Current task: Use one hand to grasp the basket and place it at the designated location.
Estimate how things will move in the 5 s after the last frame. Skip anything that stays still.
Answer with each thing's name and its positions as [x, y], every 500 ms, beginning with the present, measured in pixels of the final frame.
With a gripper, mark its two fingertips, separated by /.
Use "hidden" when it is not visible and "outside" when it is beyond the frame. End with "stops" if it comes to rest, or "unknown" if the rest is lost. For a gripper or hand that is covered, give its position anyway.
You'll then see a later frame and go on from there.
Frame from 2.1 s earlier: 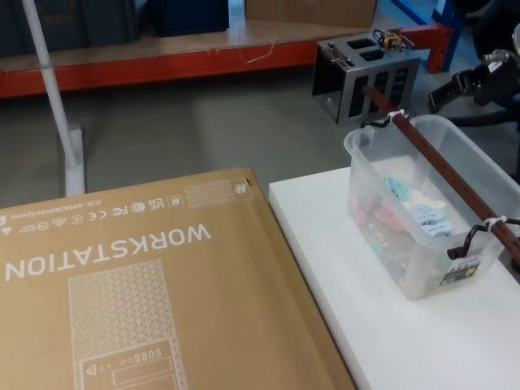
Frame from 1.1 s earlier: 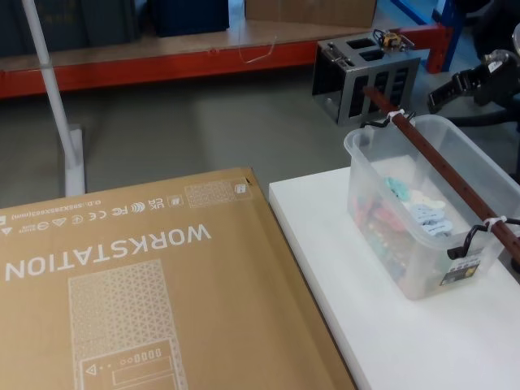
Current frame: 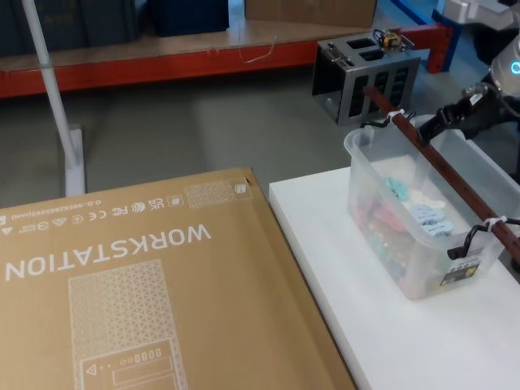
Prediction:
clear plastic basket with wooden handle: [433, 199] [433, 199] [433, 199] [434, 199] [436, 198] [432, 194] [414, 172] [383, 176] [351, 180] [318, 183] [282, 195]
robot's right gripper: [457, 163]/[436, 117] [454, 178]/[432, 134] [453, 183]/[431, 140] [448, 174]/[434, 147] [442, 164]/[437, 153] [439, 160]/[434, 150] [424, 137]/[418, 126] [394, 133]/[384, 123] [355, 147]/[344, 139] [326, 149]/[314, 142] [294, 159]/[281, 153]

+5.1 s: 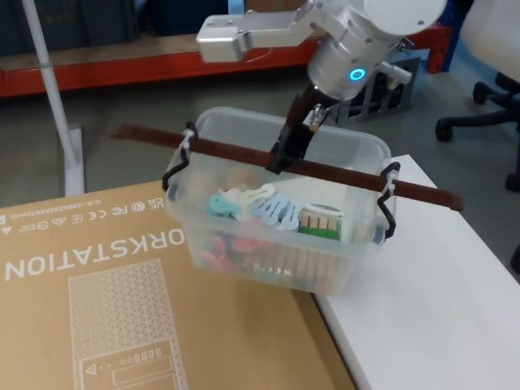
clear plastic basket with wooden handle: [275, 197] [257, 217] [240, 236] [223, 261] [219, 282] [221, 294] [224, 303] [226, 309] [228, 312] [230, 314] [232, 316]
robot's right gripper: [286, 166]/[272, 160] [263, 186]/[249, 181] [245, 203]/[230, 201] [225, 226]/[209, 225] [218, 250]/[202, 250] [220, 270]/[204, 271] [222, 285]/[206, 286] [224, 292]/[208, 293] [226, 295]/[211, 296] [228, 299]/[213, 300] [229, 302]/[214, 303]

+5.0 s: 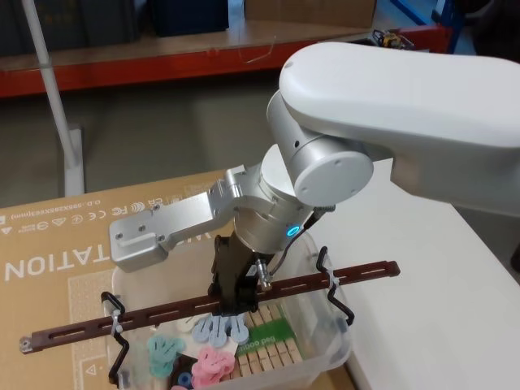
robot's right gripper: [229, 302]/[214, 303] [234, 303]/[212, 305] [244, 293]/[192, 295] [249, 281]/[188, 281] [253, 262]/[191, 259] [252, 242]/[191, 234] [249, 229]/[187, 216] [243, 252]/[181, 247] [244, 275]/[182, 275] [249, 287]/[189, 290] [251, 293]/[191, 298]

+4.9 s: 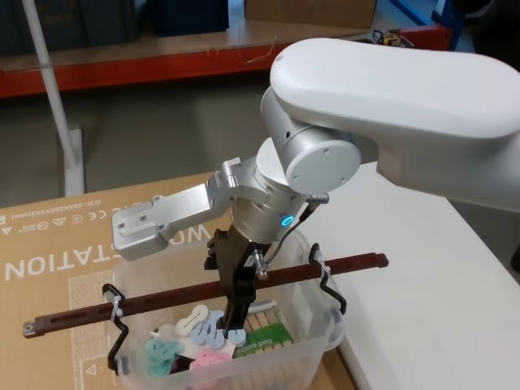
clear plastic basket with wooden handle: [228, 313] [228, 313] [228, 313] [228, 312] [224, 292] [219, 267] [226, 249] [252, 185] [282, 156] [319, 143] [357, 136]
robot's right gripper: [251, 293]/[191, 298] [248, 291]/[195, 295] [233, 290]/[208, 292] [227, 290]/[212, 291] [222, 272]/[207, 272] [224, 246]/[210, 244] [234, 222]/[219, 219] [263, 145]/[250, 138] [292, 121]/[281, 112] [328, 106]/[319, 96] [367, 99]/[359, 88]

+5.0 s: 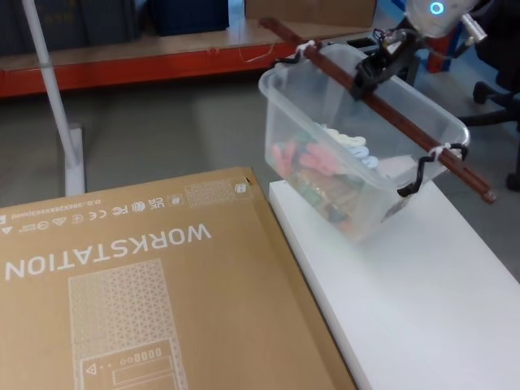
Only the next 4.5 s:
clear plastic basket with wooden handle: [357, 136] [394, 144] [420, 159] [423, 170] [424, 180] [422, 190] stops
robot's right gripper: [367, 99]/[359, 88] [407, 106]/[400, 95] [427, 122]/[421, 111] [435, 136]/[429, 126] [432, 145]/[426, 135] [427, 157]/[421, 147] [426, 160]/[421, 150] [432, 166]/[420, 143] [442, 164]/[420, 121] [445, 146]/[424, 101]

